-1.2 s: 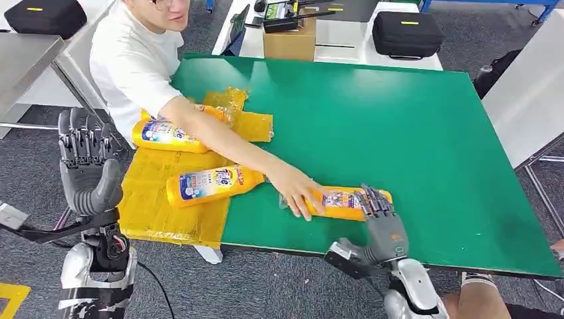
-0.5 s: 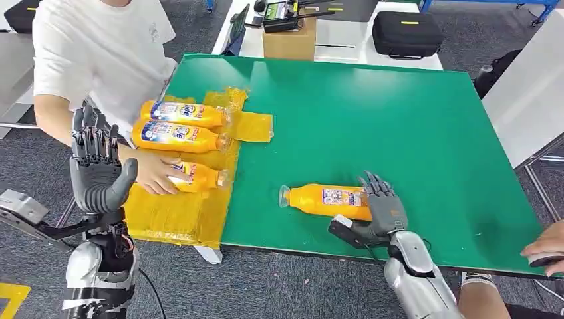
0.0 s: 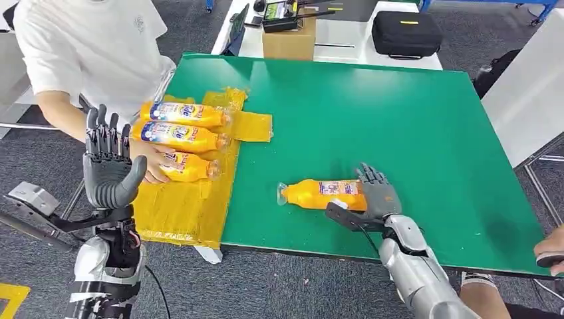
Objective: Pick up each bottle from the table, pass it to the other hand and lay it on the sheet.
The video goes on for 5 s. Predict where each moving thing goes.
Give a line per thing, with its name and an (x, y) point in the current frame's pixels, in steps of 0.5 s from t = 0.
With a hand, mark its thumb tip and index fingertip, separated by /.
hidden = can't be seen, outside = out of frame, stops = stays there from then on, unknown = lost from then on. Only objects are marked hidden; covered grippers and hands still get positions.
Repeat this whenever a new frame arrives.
orange detergent bottle: (329, 195) (325, 184) (321, 184) (338, 184) (314, 199) (255, 226) (240, 229) (242, 227) (244, 218) (229, 200) (198, 190)
orange detergent bottle: (170, 167) (168, 167) (168, 167) (167, 165) (166, 165) (166, 165) (167, 163) (169, 157) (173, 150) (176, 145) (176, 144)
orange detergent bottle: (179, 137) (179, 137) (179, 137) (179, 137) (179, 137) (179, 137) (179, 137) (179, 133) (181, 127) (183, 122) (184, 122)
orange detergent bottle: (185, 114) (185, 114) (185, 114) (185, 114) (185, 114) (185, 114) (184, 113) (185, 111) (191, 104) (197, 97) (200, 97)
left robot hand: (142, 158)/(127, 125) (157, 161)/(130, 117) (161, 167)/(141, 128) (203, 216)/(186, 174) (242, 251)/(229, 199) (263, 258)/(257, 196) (264, 257)/(259, 194) (263, 256)/(257, 202) (261, 246)/(245, 205) (243, 225)/(219, 187) (210, 207)/(200, 175)
right robot hand: (339, 209)/(357, 169) (344, 197)/(350, 174) (343, 198)/(350, 175) (339, 211)/(360, 185) (312, 237)/(334, 200) (271, 266)/(280, 215) (261, 269)/(265, 216) (257, 273)/(267, 211) (259, 277)/(273, 204) (272, 273)/(276, 206) (277, 271)/(277, 206)
human hand on the left: (175, 151)/(180, 167) (173, 151)/(179, 171) (181, 86)/(189, 100) (190, 53)/(197, 61) (183, 76)/(188, 86) (169, 107)/(172, 121) (173, 125)/(178, 147) (177, 124)/(182, 145) (180, 117)/(185, 137) (182, 107)/(187, 125) (182, 94)/(187, 110)

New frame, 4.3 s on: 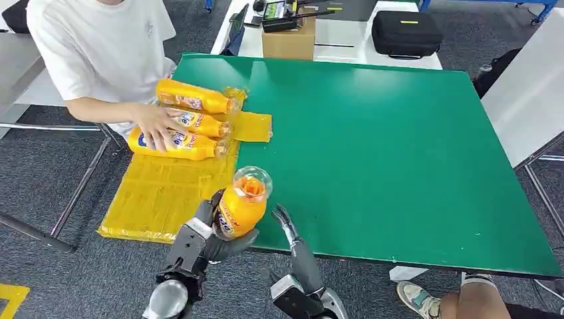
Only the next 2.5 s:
orange detergent bottle: (241, 204) (211, 194) (180, 184) (182, 181) (194, 188) (194, 188)
left robot hand: (256, 232)/(227, 192) (223, 214)/(208, 180) (190, 197)/(189, 167) (197, 193)/(200, 161) (226, 192)/(227, 144) (227, 166)/(210, 112)
right robot hand: (271, 274)/(276, 206) (275, 272)/(277, 206) (280, 269)/(277, 206) (277, 262)/(272, 204) (281, 261)/(277, 204) (289, 262)/(285, 205)
human hand on the left: (182, 112)/(188, 131) (182, 99)/(187, 116) (182, 86)/(186, 101) (179, 86)/(186, 94) (178, 82)/(183, 89) (179, 74)/(184, 80)

